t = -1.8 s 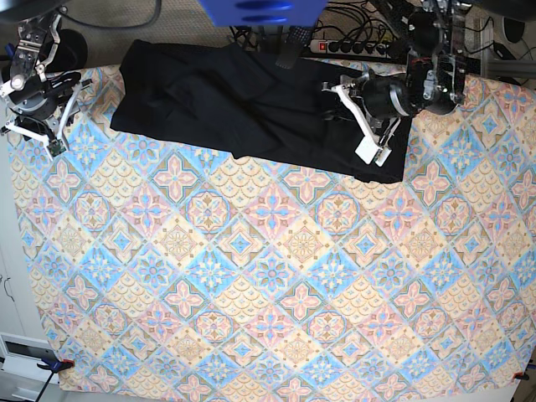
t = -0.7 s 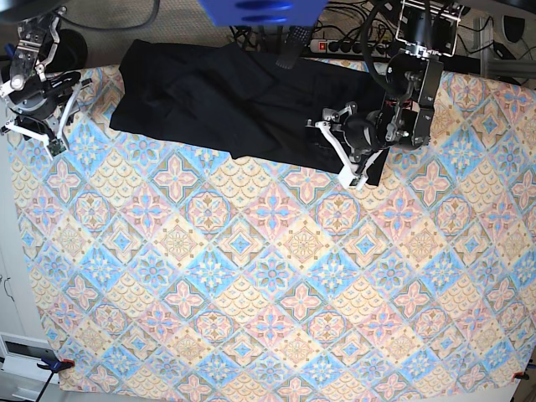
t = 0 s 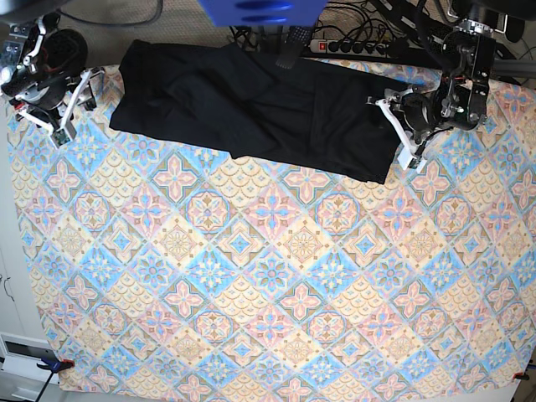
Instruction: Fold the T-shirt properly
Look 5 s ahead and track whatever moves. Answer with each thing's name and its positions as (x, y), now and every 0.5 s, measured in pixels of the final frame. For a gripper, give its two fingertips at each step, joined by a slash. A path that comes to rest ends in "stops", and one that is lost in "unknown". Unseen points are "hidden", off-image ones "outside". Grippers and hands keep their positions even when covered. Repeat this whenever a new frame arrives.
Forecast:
black T-shirt: (259, 109) (259, 109) (259, 109) (259, 109) (269, 107) (242, 119) (225, 135) (242, 145) (260, 140) (273, 137) (275, 137)
robot's left gripper: (390, 119)/(373, 114) (393, 112)/(378, 108) (393, 111)/(377, 107) (392, 111)/(377, 107) (392, 111)/(377, 107) (389, 119)/(377, 116) (384, 126)/(382, 126) (380, 125)/(379, 125) (363, 117)/(362, 117) (361, 124)/(360, 124) (362, 125)/(361, 125)
robot's right gripper: (89, 97)/(71, 106) (134, 80)/(108, 94) (148, 71)/(123, 80) (167, 86)/(144, 90) (178, 77)/(174, 78) (129, 112)/(127, 112) (95, 152)/(92, 152) (156, 157)/(154, 159) (225, 163)/(222, 167) (285, 156)/(283, 160) (297, 126)/(291, 151)

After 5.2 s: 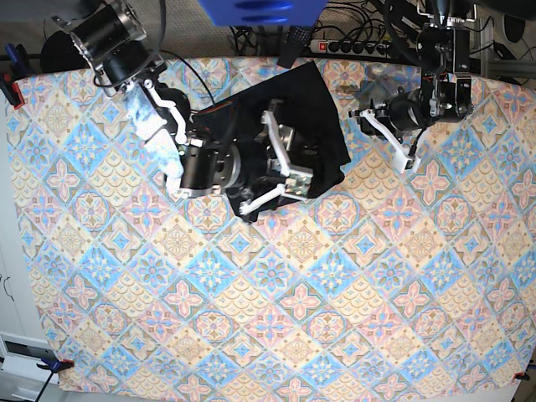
black T-shirt: (275, 137) (277, 139) (283, 140) (280, 139) (277, 138) (272, 138) (267, 139) (265, 140) (256, 140) (256, 144) (266, 149)
robot's left gripper: (363, 124)/(362, 124) (362, 104)/(361, 104) (393, 148)/(392, 148) (385, 134)/(384, 134) (344, 104)/(344, 104) (303, 88)/(302, 88) (306, 62)/(305, 62) (267, 83)/(266, 83) (299, 95)/(298, 95) (328, 154)/(327, 154) (346, 163)/(345, 162)
robot's right gripper: (300, 144)/(293, 170) (255, 159)/(247, 172) (292, 102)/(290, 111) (268, 127)/(265, 136) (240, 193)/(234, 200) (259, 195)/(253, 204) (249, 189)/(244, 197) (271, 214)/(266, 222) (223, 185)/(219, 193) (173, 159)/(170, 168) (161, 155)/(157, 164)

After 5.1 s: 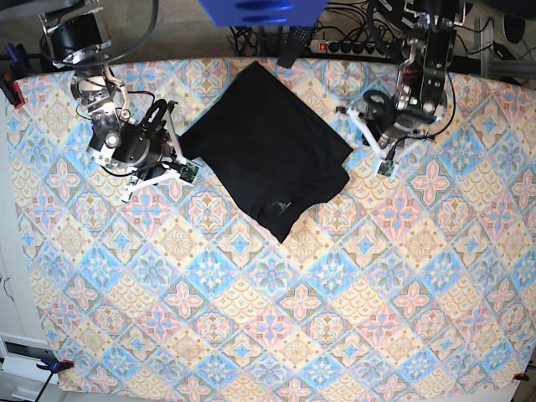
black T-shirt: (268, 150) (270, 150) (266, 147) (232, 129) (232, 129) (232, 129) (209, 147) (194, 152) (186, 155) stops
robot's left gripper: (362, 141)/(361, 141) (349, 158)/(348, 158) (282, 189)/(281, 189) (358, 167)/(357, 167) (390, 143)/(389, 143) (390, 142)/(389, 142) (389, 142)/(388, 142) (363, 135)/(362, 135) (299, 138)/(298, 138) (258, 115)/(257, 115) (250, 114)/(249, 114)
robot's right gripper: (162, 153)/(157, 161) (197, 150)/(192, 159) (211, 121)/(207, 130) (281, 136)/(277, 146) (289, 127)/(288, 133) (266, 119)/(265, 124) (226, 163)/(224, 168) (219, 202)/(217, 207) (151, 169)/(148, 173) (124, 91)/(121, 95) (149, 66)/(146, 70)

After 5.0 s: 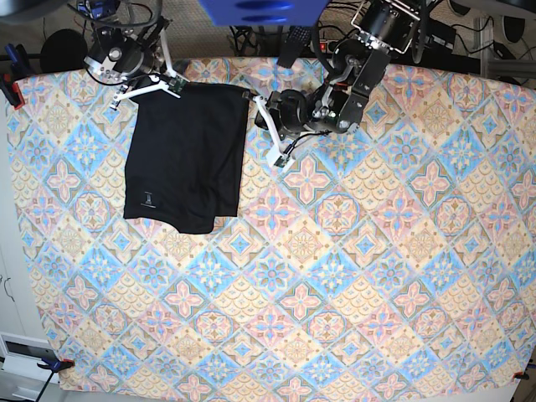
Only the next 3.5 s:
black T-shirt: (186, 155) (187, 176) (184, 191) stops
robot's left gripper: (250, 114)/(249, 114) (229, 145)/(228, 145) (228, 164)/(227, 163) (276, 155)/(275, 155) (370, 107)/(369, 107) (415, 33)/(414, 33) outside outside
robot's right gripper: (149, 66)/(146, 70) (138, 110)/(135, 113) (126, 133)/(123, 136) (100, 118)/(97, 121) (65, 58)/(61, 60) outside outside outside

